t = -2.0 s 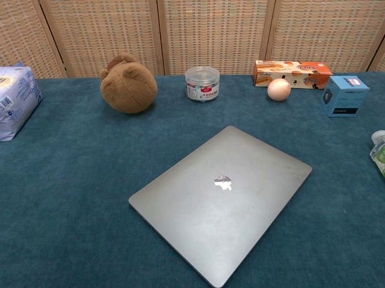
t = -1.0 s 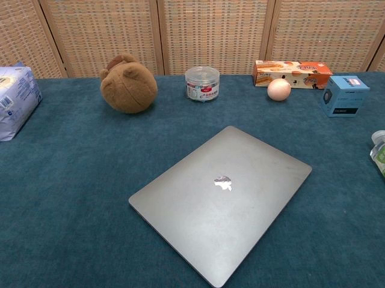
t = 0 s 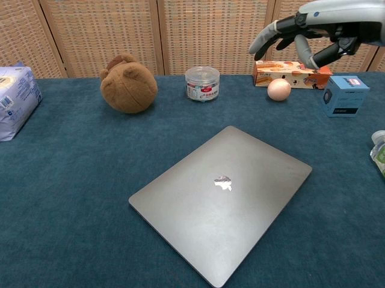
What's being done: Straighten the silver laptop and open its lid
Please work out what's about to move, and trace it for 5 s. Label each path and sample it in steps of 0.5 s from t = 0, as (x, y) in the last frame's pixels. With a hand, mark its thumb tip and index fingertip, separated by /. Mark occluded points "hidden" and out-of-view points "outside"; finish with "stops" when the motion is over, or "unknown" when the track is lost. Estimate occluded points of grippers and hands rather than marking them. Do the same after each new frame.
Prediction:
silver laptop: (220, 199) (220, 199) (220, 199) (220, 199) (220, 199) (220, 199) (223, 202) (232, 206) (241, 209) (247, 212) (251, 213)
right hand: (298, 37)/(251, 52) (262, 71)/(224, 85) (244, 92)/(212, 106) (236, 104)/(209, 116) (229, 115)/(205, 129) (228, 118)/(205, 132) (232, 118)/(211, 133) (246, 118)/(225, 133) (268, 117)/(246, 132) (286, 119)/(263, 134) (300, 123)/(276, 139)

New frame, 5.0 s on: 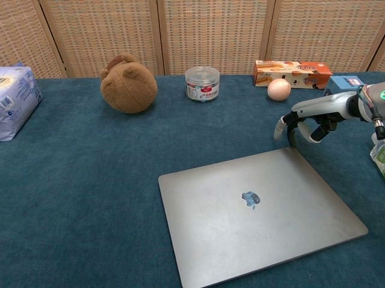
silver laptop: (251, 213) (251, 213) (251, 213) (251, 214) (256, 220) (260, 226) (262, 230) stops
right hand: (300, 123)/(276, 139) (310, 125)/(285, 140) (286, 119)/(262, 134) (288, 126)/(264, 142) (298, 132)/(273, 148) (309, 137)/(282, 153) (318, 139)/(289, 155) (317, 134)/(288, 150) (313, 139)/(286, 155) (317, 145)/(289, 161) (323, 131)/(293, 133)

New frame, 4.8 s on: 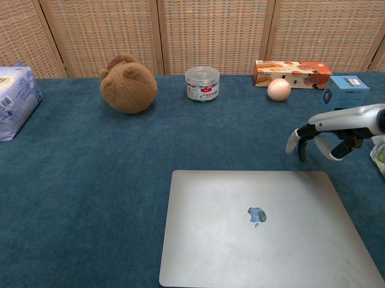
silver laptop: (261, 233) (261, 233) (261, 233) (261, 233) (261, 233) (261, 233) (261, 233) (261, 233) (261, 233) (261, 232) (262, 222)
left hand: outside outside (33, 163)/(84, 91) (106, 187)/(167, 115) (165, 240)/(233, 165) (211, 277)/(284, 203) (241, 287)/(315, 219) (263, 287)/(338, 230) (273, 287)/(346, 235) (272, 287)/(339, 232) (274, 277)/(334, 220)
right hand: (317, 137)/(288, 153) (331, 121)/(301, 104) (384, 93)/(370, 61) outside outside outside outside outside outside outside outside

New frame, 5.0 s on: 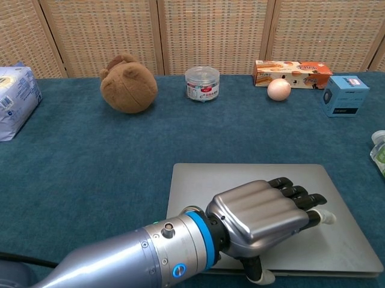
silver laptop: (262, 222) (261, 209) (260, 199) (256, 198) (256, 194) (255, 191) (255, 188) (255, 185) (254, 182) (253, 180) (253, 178)
left hand: (274, 277)/(334, 220) (271, 233)/(324, 187) (268, 190)/(313, 151) (265, 156)/(305, 115) (259, 147)/(297, 107) (253, 139)/(290, 100) (246, 135)/(281, 96) (242, 131)/(275, 93) (236, 128)/(268, 90) (230, 124)/(262, 86) (225, 119)/(256, 81)
right hand: outside outside outside outside outside outside (378, 219)/(348, 189) (365, 226)/(336, 196) (356, 234)/(328, 202) (350, 246)/(322, 214) (347, 257)/(319, 225)

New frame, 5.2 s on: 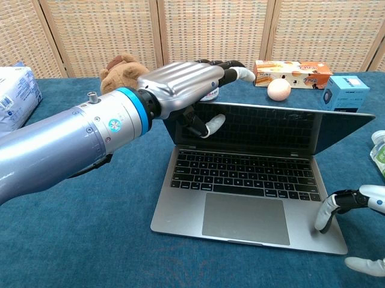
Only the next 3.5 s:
silver laptop: (253, 176) (253, 171) (254, 163) (254, 155) (253, 151) stops
left hand: (224, 116)/(254, 79) (221, 110)/(249, 74) (215, 99)/(238, 64) (201, 88)/(221, 53) (179, 76)/(195, 46) (168, 74)/(183, 43) (169, 70)/(186, 36) outside
right hand: (346, 261)/(318, 229) (347, 259)/(319, 228) (348, 259)/(319, 228) (347, 259)/(319, 227) (348, 258)/(321, 227) (347, 250)/(319, 219) (345, 239)/(318, 208) outside

